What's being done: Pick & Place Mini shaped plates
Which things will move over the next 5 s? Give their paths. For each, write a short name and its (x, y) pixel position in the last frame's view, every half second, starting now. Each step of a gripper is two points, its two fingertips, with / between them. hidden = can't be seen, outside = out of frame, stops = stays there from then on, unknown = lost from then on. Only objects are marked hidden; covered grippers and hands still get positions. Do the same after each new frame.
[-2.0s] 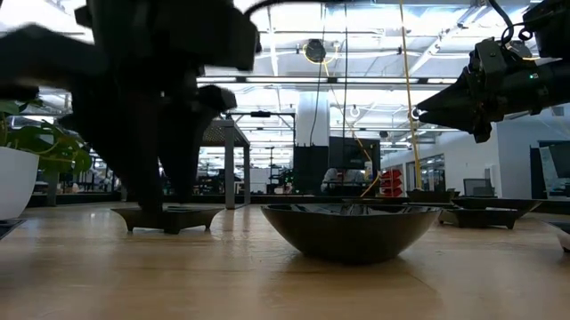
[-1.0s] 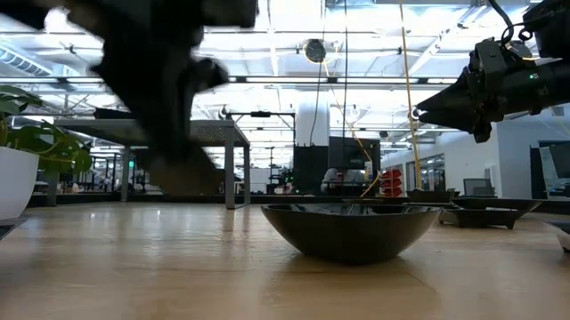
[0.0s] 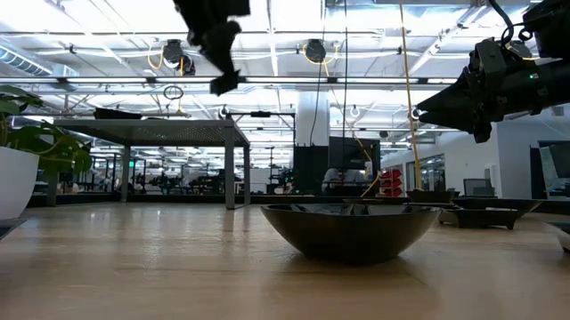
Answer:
black square footed mini plate: (224, 84) (211, 115) (214, 121) hidden hidden hidden hidden hidden hidden hidden hidden
robot's left gripper: (234, 81)/(234, 81) (219, 115)/(220, 115) (220, 122)/(221, 123) (221, 116)/(223, 119) (186, 96)/(190, 101) (162, 108)/(166, 113) (164, 123)/(166, 127) (170, 124)/(172, 127) (175, 107)/(177, 110) (212, 65)/(216, 57) (162, 40)/(159, 1)

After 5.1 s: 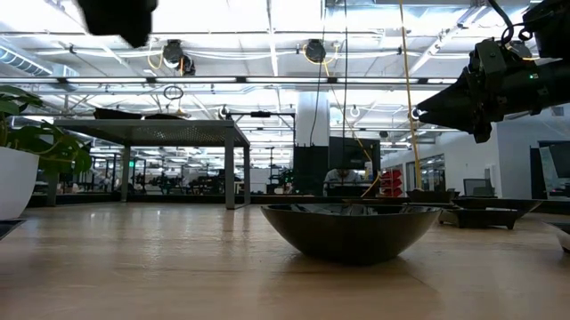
black rectangular footed mini plate: (4, 229) (4, 229) (3, 230) (36, 229) (86, 224) (86, 224) (92, 223) (111, 220) (203, 120) (228, 73) (225, 79)
robot's left gripper: (139, 50)/(136, 4) outside outside (54, 220)/(38, 224) (129, 138)/(118, 120) (92, 165)/(40, 167) (84, 213)/(36, 226) (76, 231)/(71, 232) (178, 122)/(178, 122) (234, 43)/(234, 43) (217, 85)/(217, 86)

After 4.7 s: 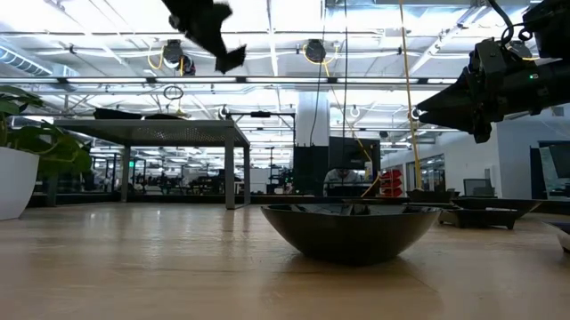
black rectangular footed mini plate: (232, 60) (220, 91) (213, 112) (213, 116) hidden hidden hidden hidden hidden hidden hidden
robot's left gripper: (228, 63)/(229, 63) (216, 97)/(216, 97) (213, 115)/(213, 115) (209, 117)/(209, 118) (208, 118)/(209, 119) (215, 102)/(217, 106) (246, 72)/(253, 69) (273, 77)/(279, 71) (281, 141)/(293, 130) (256, 189)/(276, 176) (292, 217)/(318, 200)

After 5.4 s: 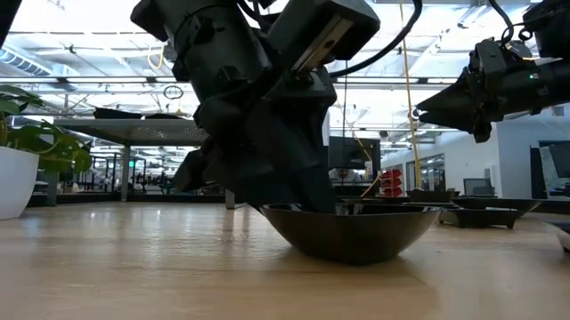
glossy black mini bowl: (351, 232) (371, 164) (352, 57) (263, 65) (191, 90) (173, 99) (169, 108) (168, 111) (167, 114) stops
robot's left gripper: (306, 233)/(327, 221) (349, 173)/(350, 173) (338, 50)/(338, 49) (251, 71)/(251, 71) (182, 89)/(182, 89) (165, 96)/(165, 95) (162, 105)/(162, 105) (163, 104)/(171, 102) (180, 87)/(187, 84) (221, 51)/(226, 44) (264, 37)/(273, 20)

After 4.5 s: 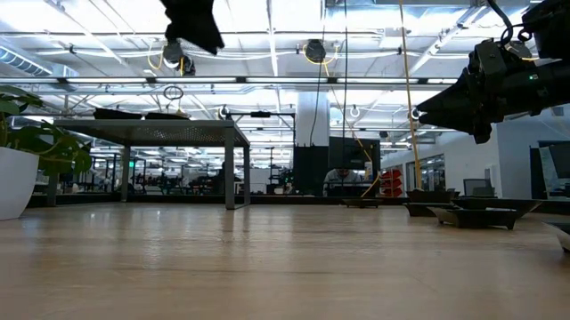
robot's left gripper: (219, 53)/(224, 46) (264, 34)/(273, 17) (71, 82)/(81, 50) outside outside outside outside outside outside (91, 96)/(91, 96) (248, 62)/(249, 62)

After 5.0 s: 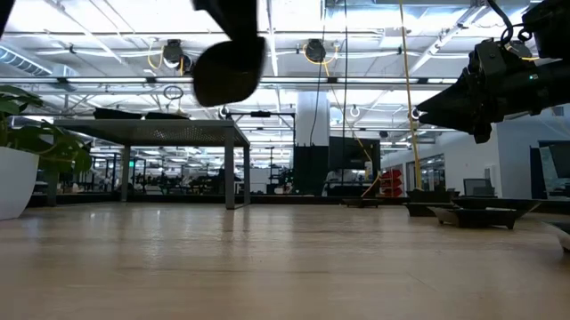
black oval mini dish: (228, 72) (221, 71) (214, 70) (200, 82) (183, 98) (173, 101) (168, 94) (144, 105) (131, 107) (118, 109) (108, 110)
robot's left gripper: (248, 62)/(249, 62) (265, 87)/(266, 87) (241, 67)/(241, 67) (202, 74)/(202, 75) (194, 95)/(194, 95) (190, 97)/(191, 97) (182, 84)/(183, 84) (162, 93)/(163, 93) (169, 85)/(170, 85) (174, 89)/(175, 89) (162, 75)/(167, 74)

